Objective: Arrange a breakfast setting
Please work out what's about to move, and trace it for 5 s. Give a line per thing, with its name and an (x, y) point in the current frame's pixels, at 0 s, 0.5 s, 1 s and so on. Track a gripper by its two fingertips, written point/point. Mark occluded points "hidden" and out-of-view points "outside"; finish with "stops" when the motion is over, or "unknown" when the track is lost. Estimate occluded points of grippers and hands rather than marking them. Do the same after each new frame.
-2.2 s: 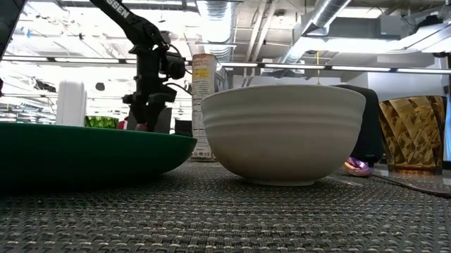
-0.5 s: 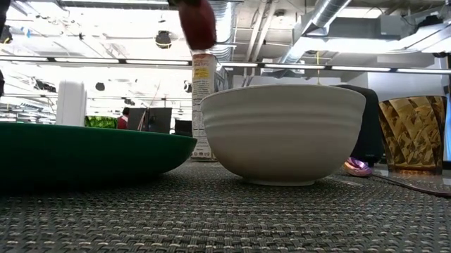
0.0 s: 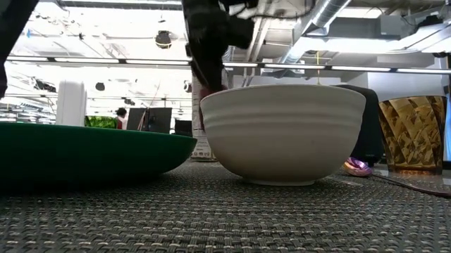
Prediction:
red apple: (216, 112) (202, 141) (207, 142) (212, 143) (216, 143) stops
slice of bread: hidden hidden hidden hidden hidden hidden hidden hidden hidden (316, 93) (292, 23)
robot's left gripper: (216, 95)/(217, 88) (205, 125)/(205, 124) (209, 126)/(209, 125) (215, 125)/(217, 123) (214, 125)/(218, 122) (224, 92)/(229, 82) (215, 5)/outside outside outside outside outside
robot's right gripper: outside outside outside outside outside outside (306, 29)/(313, 33) (313, 75)/(319, 77) (315, 87)/(320, 90) (318, 83)/(318, 83) (305, 13)/(306, 13)

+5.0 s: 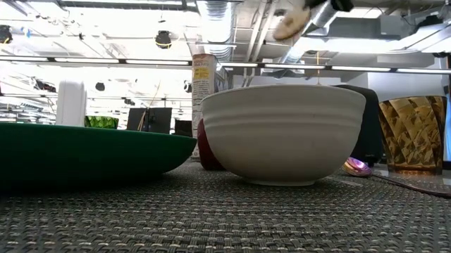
slice of bread: (292, 23) hidden hidden hidden hidden hidden (67, 51) (51, 120) (42, 131) hidden hidden
robot's left gripper: outside outside outside outside outside outside (70, 38)/(70, 36) (43, 119)/(43, 117) (43, 136)/(43, 135) (50, 147)/(53, 135) (35, 151)/(46, 120)
robot's right gripper: (305, 13)/(306, 13) outside outside outside outside outside outside outside outside outside outside

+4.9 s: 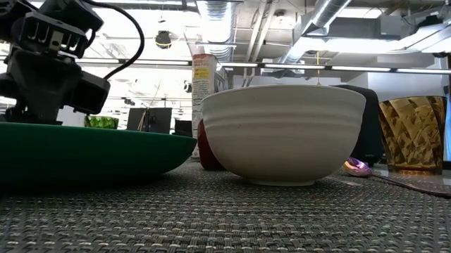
robot's left gripper: (41, 152)/(50, 122) (29, 157)/(45, 129) (36, 138)/(50, 113) (68, 60)/(74, 28) outside outside outside (91, 11)/outside (97, 61)/(87, 40) (98, 92)/(88, 76) (104, 92)/(98, 79)
robot's right gripper: outside outside outside outside outside outside outside outside outside (402, 0)/(379, 15) (395, 28)/(374, 40)

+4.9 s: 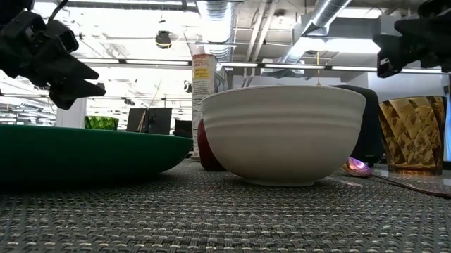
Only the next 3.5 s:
robot's right gripper: (395, 24)/(374, 37) (394, 42)/(373, 53) stops

